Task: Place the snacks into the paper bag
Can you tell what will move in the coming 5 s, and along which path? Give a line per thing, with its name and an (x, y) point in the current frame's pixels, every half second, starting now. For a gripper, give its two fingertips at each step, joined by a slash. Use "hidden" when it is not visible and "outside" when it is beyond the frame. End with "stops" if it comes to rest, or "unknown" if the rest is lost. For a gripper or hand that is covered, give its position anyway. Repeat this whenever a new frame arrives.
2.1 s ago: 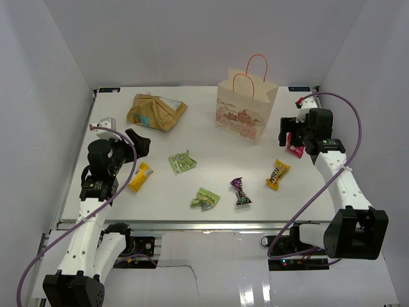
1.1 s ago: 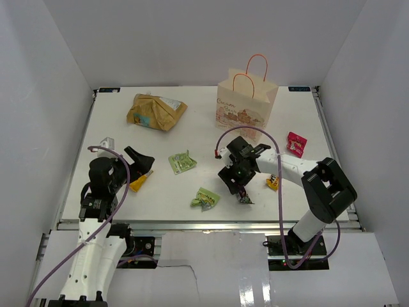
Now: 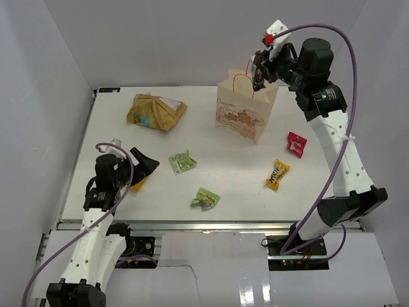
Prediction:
purple candy packet: (258, 72) (256, 61) hidden hidden hidden hidden hidden hidden hidden hidden hidden
green snack packet: (182, 162) (182, 162) (182, 162) (181, 163) (179, 164) (184, 163) (211, 162) (218, 171) (224, 171) (242, 126) (262, 60)
robot's left gripper: (144, 172)/(158, 162) (146, 172)/(160, 161) (168, 168)/(182, 161) (184, 158)/(199, 153) (180, 161)/(189, 158) (187, 162)/(187, 162) (219, 166)/(219, 166) (226, 176)/(226, 176) (222, 169)/(227, 172) (194, 158)/(209, 162) (182, 181)/(199, 179)
robot's right gripper: (254, 61)/(257, 58) (257, 62)/(259, 60) (262, 85)/(276, 74) (259, 154)/(269, 140) (257, 160)/(266, 146) (254, 166)/(260, 150) (246, 183)/(240, 159) (226, 184)/(218, 169) (224, 178)/(222, 173) (241, 118)/(242, 114) (258, 68)/(262, 66)

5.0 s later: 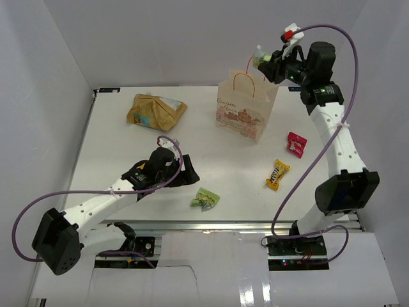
green snack packet: (263, 59) (257, 72) hidden hidden hidden hidden hidden hidden hidden hidden hidden
green snack packet: (205, 200) (205, 200) (205, 200) (206, 200) (210, 198) (219, 187) (226, 180) (226, 176) (230, 159) (258, 63) (258, 70)
robot's left gripper: (182, 180)/(199, 178) (186, 187)/(203, 187) (189, 191)/(205, 193) (195, 196)/(208, 198) (207, 195)/(208, 195) (219, 183)/(220, 183) (225, 175)/(226, 175) (224, 174)/(226, 174) (210, 159)/(225, 163) (157, 169)/(176, 163) (137, 181)/(157, 173)
robot's right gripper: (259, 66)/(263, 64) (254, 80)/(259, 77) (253, 82)/(260, 78) (263, 91)/(270, 87) (271, 130)/(279, 120) (239, 191)/(241, 179) (224, 178)/(229, 173) (226, 176)/(226, 176) (227, 158)/(227, 158) (265, 58)/(265, 58) (263, 70)/(265, 69)

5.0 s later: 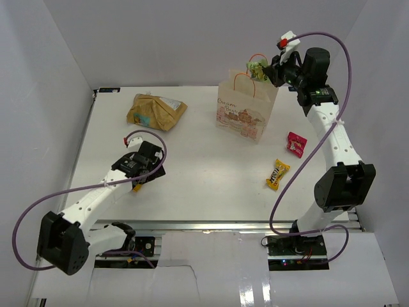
yellow snack bar: (140, 177) (140, 177) (140, 177) (158, 172) (190, 165) (203, 155) (208, 152) (226, 126) (267, 64) (260, 79) hidden
robot's left gripper: (137, 180)/(157, 172) (135, 172)/(154, 169) (139, 171)/(147, 171) (160, 165)/(161, 165) (192, 159)/(192, 158) (203, 149)/(203, 148) (204, 148)/(207, 142) (185, 132)/(194, 125) (169, 153)/(182, 147) (167, 155)/(180, 149) (168, 158)/(182, 152)
robot's right gripper: (263, 69)/(264, 69) (265, 92)/(277, 82) (273, 115)/(285, 106) (255, 150)/(256, 136) (217, 176)/(224, 164) (198, 164)/(207, 158) (201, 160)/(203, 158) (221, 129)/(222, 126) (260, 68)/(263, 65) (255, 88)/(263, 80) (287, 113)/(305, 108)

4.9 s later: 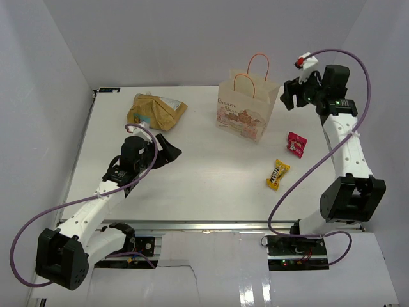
red snack packet: (296, 145) (296, 145) (296, 144) (296, 140) (295, 101) (270, 84) hidden hidden hidden hidden hidden
yellow M&M's packet: (277, 175) (277, 175) (277, 175) (277, 175) (277, 175) (277, 175) (277, 175) (279, 176) (279, 175) (250, 166) (237, 159)
robot's left gripper: (167, 157)/(181, 151) (172, 159)/(185, 153) (175, 161)/(187, 156) (176, 161)/(189, 156) (178, 159)/(190, 155) (182, 159)/(194, 156) (207, 158)/(220, 157) (263, 168)/(275, 173) (274, 180)/(277, 182) (245, 178)/(246, 178) (238, 166)/(239, 166)
robot's right gripper: (280, 98)/(295, 90) (288, 141)/(306, 143) (289, 142)/(296, 144) (293, 142)/(293, 142) (292, 101)/(292, 101) (256, 68)/(256, 68) (250, 79)/(260, 75) (296, 133)/(307, 132) (296, 144)/(306, 142) (282, 153)/(289, 150) (240, 148)/(248, 150)

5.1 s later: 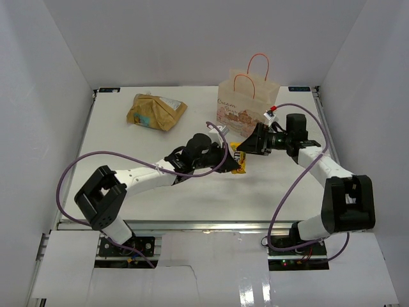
yellow M&M's packet: (238, 158) (240, 145) (247, 107) (256, 61) hidden hidden hidden hidden hidden hidden hidden
robot's left gripper: (238, 165)/(239, 166) (235, 160)/(243, 162) (215, 135)/(229, 140) (184, 143)/(202, 141) (150, 133)/(162, 119) (134, 121)/(142, 105) (131, 124)/(131, 107) (130, 118)/(129, 101) (126, 104)/(124, 87) (130, 111)/(129, 104) (137, 96)/(137, 96)
robot's right gripper: (237, 148)/(245, 151) (230, 147)/(231, 148) (244, 89)/(245, 87) (250, 52)/(252, 50) (246, 80)/(258, 67) (266, 98)/(279, 83) (266, 116)/(276, 102) (265, 123)/(275, 108) (265, 124)/(275, 109) (265, 123)/(275, 108) (265, 123)/(273, 104)

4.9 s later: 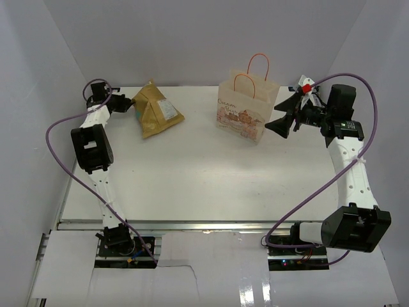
large brown chip bag: (155, 110) (152, 99) (161, 113) (168, 125) (170, 124) (180, 98) (227, 38) (258, 47) (265, 61) (265, 70) (250, 84)
robot's left gripper: (133, 101)/(133, 101) (148, 84)/(148, 84) (162, 105)/(162, 105) (162, 111)/(162, 111) (163, 112)/(163, 112) (138, 89)/(152, 91) (129, 107)/(146, 105) (133, 114)/(149, 112) (135, 117)/(150, 114) (135, 118)/(150, 116) (136, 120)/(151, 118)
robot's right gripper: (265, 124)/(274, 107) (244, 119)/(251, 99) (186, 117)/(194, 98) (181, 131)/(188, 112) (183, 129)/(183, 128) (194, 101)/(194, 101) (256, 34)/(256, 34) (274, 58)/(274, 57) (281, 69)/(282, 68) (282, 77)/(282, 77) (276, 87)/(287, 74)

